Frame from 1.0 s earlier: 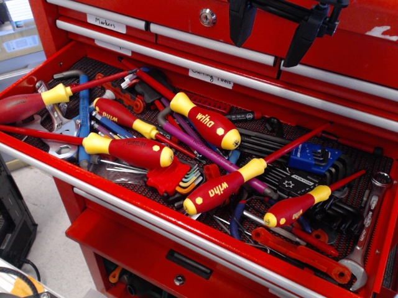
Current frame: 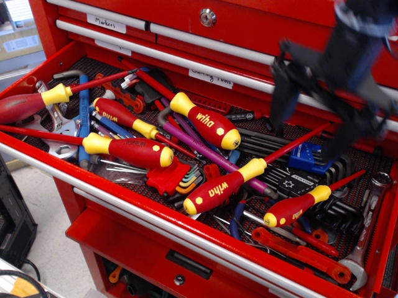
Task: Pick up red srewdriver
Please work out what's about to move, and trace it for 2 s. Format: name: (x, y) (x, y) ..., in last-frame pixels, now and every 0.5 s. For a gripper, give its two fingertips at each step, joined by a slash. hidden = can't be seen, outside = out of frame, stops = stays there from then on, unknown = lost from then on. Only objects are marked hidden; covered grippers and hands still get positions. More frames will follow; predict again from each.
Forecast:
small red and yellow screwdriver: (302, 204) (302, 204) (302, 204) (295, 199) (296, 194)
black robot gripper: (274, 129)/(323, 161) (276, 179)/(317, 221) (257, 203)/(295, 244) (247, 215)/(270, 239) (248, 210)/(269, 229)

